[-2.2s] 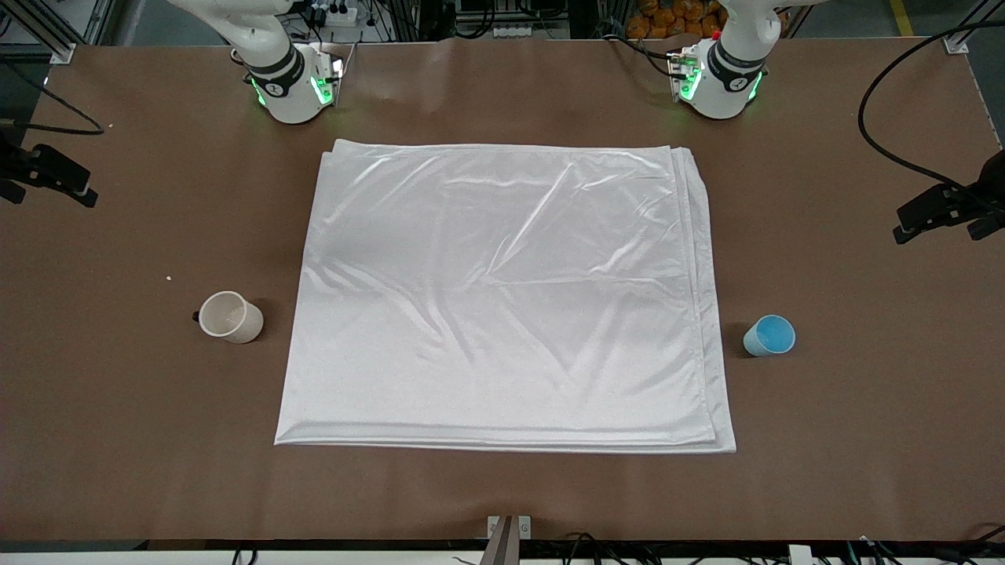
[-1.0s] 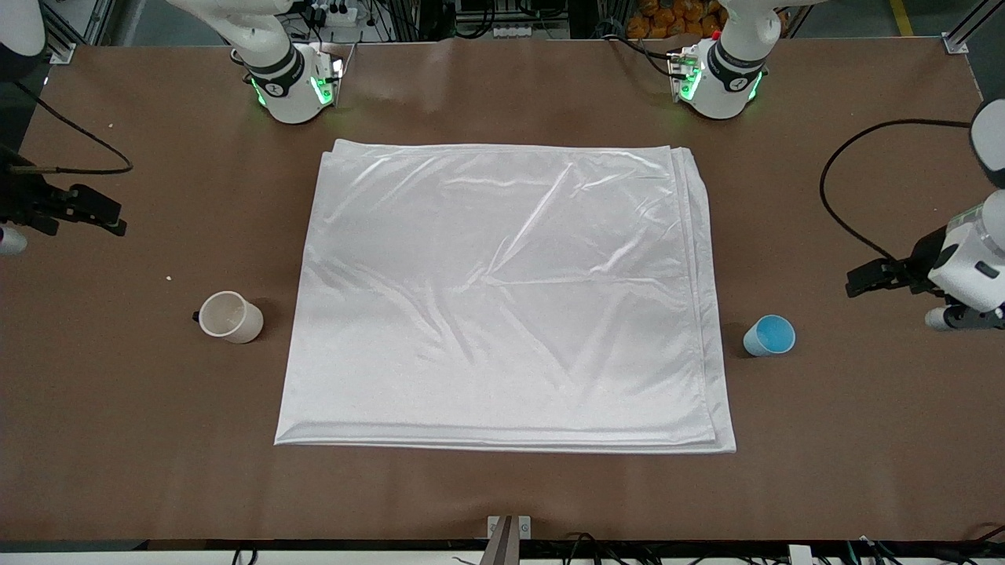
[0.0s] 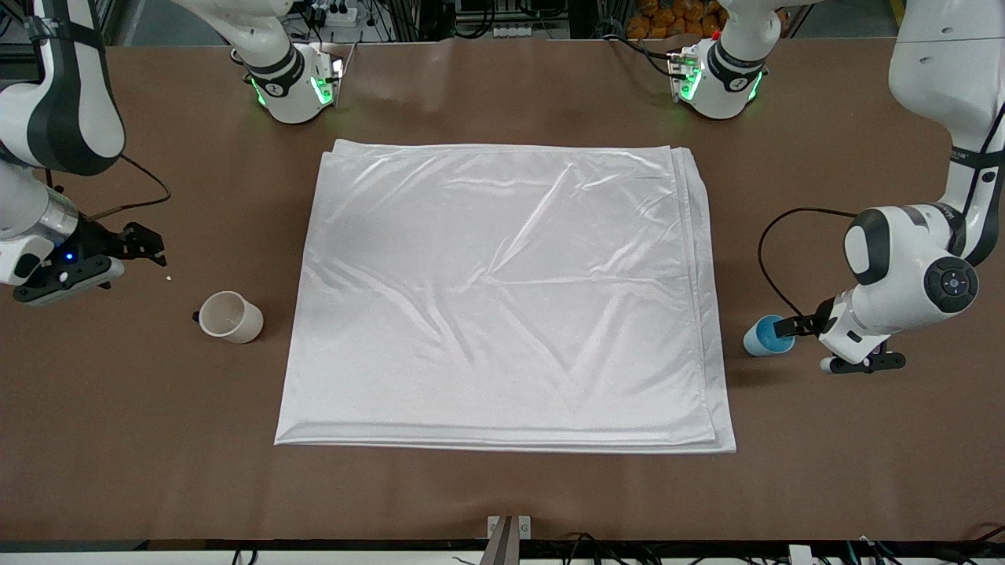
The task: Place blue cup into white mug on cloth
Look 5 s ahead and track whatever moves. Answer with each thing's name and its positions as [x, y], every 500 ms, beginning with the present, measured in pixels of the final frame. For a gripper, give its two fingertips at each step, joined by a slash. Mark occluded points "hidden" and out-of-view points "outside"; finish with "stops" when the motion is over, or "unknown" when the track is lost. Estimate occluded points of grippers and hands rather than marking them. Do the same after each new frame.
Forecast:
white mug: [231, 317] [231, 317] [231, 317] [231, 317] [231, 317] [231, 317] [231, 317] [231, 317] [231, 317] [232, 314] [251, 313]
blue cup: [769, 336] [769, 336] [769, 333] [778, 333] [804, 312] [828, 285] [838, 279] [830, 276] [809, 279] [798, 281] [795, 281]
robot's left gripper: [779, 333]/[821, 329] [778, 332]/[804, 330] [781, 333]/[784, 333] [790, 337]/[792, 337] [818, 315]/[820, 315] [846, 286]/[849, 286] [864, 280]/[867, 280] [851, 279]/[854, 279] [826, 282]/[829, 283] [819, 285]/[822, 286] [812, 285]/[815, 285]
robot's right gripper: [110, 283]/[162, 262] [128, 305]/[171, 273] [132, 322]/[165, 284] [157, 332]/[178, 292] [175, 333]/[188, 292] [187, 335]/[195, 295] [194, 335]/[202, 296] [200, 332]/[208, 295] [205, 327]/[211, 301] [213, 315]/[215, 307] [211, 323]/[213, 315]

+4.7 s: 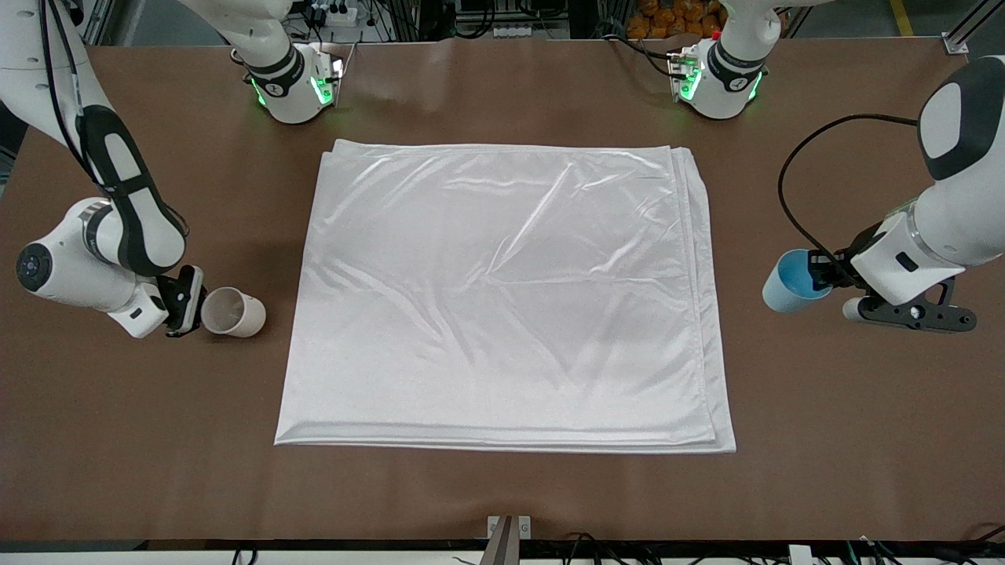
white mug: [232, 312] [265, 313] [311, 311] [371, 302] [420, 289] [462, 271] [477, 271] stops
blue cup: [796, 281] [794, 281] [791, 280] [787, 279] [787, 279] [787, 279] [787, 279] [777, 277] [752, 272] [718, 265] [621, 245]
robot's left gripper: [816, 285]/[819, 286] [812, 285]/[815, 285] [807, 284]/[810, 285] [806, 284]/[809, 285] [806, 284]/[809, 285] [805, 284]/[808, 285] [805, 284]/[808, 285] [803, 284]/[806, 284] [783, 281]/[786, 281] [769, 278]/[772, 279] [640, 246]/[643, 246]
robot's right gripper: [211, 317]/[213, 309] [228, 326]/[229, 317] [289, 325]/[290, 316] [346, 313]/[347, 305] [387, 295]/[388, 287] [427, 274]/[429, 266] [442, 276]/[443, 268] [449, 274]/[450, 267] [447, 280]/[450, 270] [436, 293]/[445, 259] [394, 278]/[414, 238]

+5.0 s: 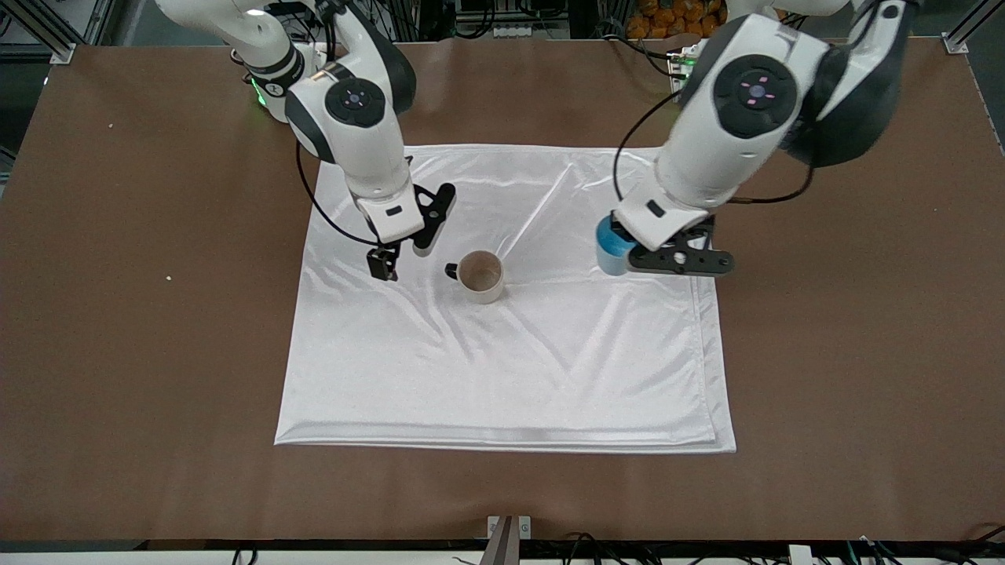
blue cup: [619, 245] [539, 254] [496, 257] [483, 251] [476, 257] [473, 256] [484, 273] stops
robot's left gripper: [638, 246]/[641, 246] [559, 253]/[562, 252] [516, 255]/[519, 255] [497, 243]/[499, 243] [492, 257]/[494, 257] [487, 255]/[489, 255] [486, 261]/[500, 260] [487, 276]/[532, 271] [616, 308]/[671, 298] [742, 305]/[802, 296] [782, 281]/[841, 268]
robot's right gripper: [393, 277]/[413, 238] [316, 251]/[351, 209] [230, 248]/[277, 208] [163, 250]/[219, 215] [113, 230]/[182, 222] [99, 231]/[165, 229] [111, 214]/[172, 216] [112, 212]/[172, 218] [99, 215]/[157, 224] [82, 217]/[139, 228] [87, 219]/[144, 229]

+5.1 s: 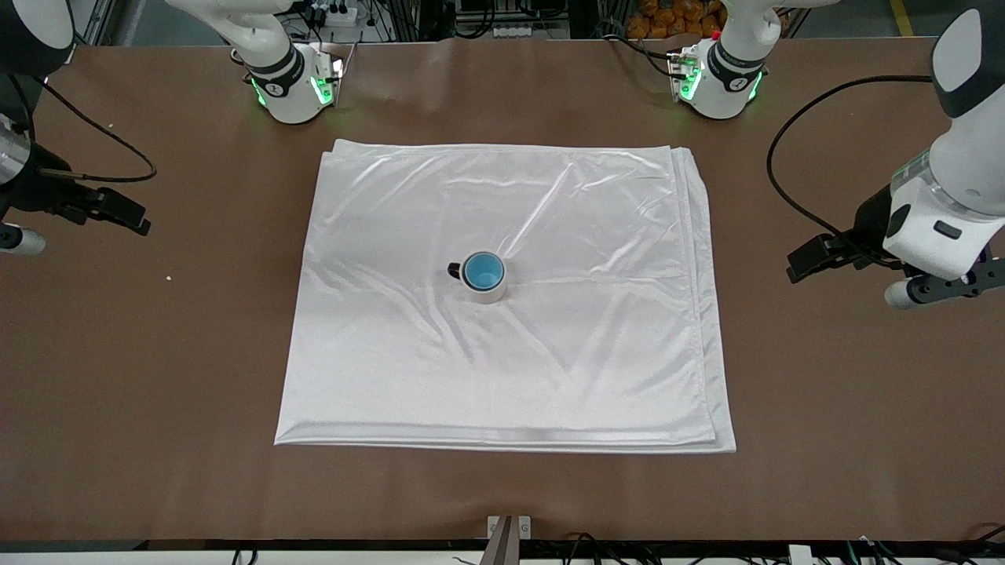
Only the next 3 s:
robot's left gripper: [793, 278]/[851, 264] [804, 264]/[861, 250] [804, 258]/[860, 243] [816, 260]/[871, 244] [811, 258]/[867, 245] [825, 254]/[888, 249] [835, 253]/[899, 251]

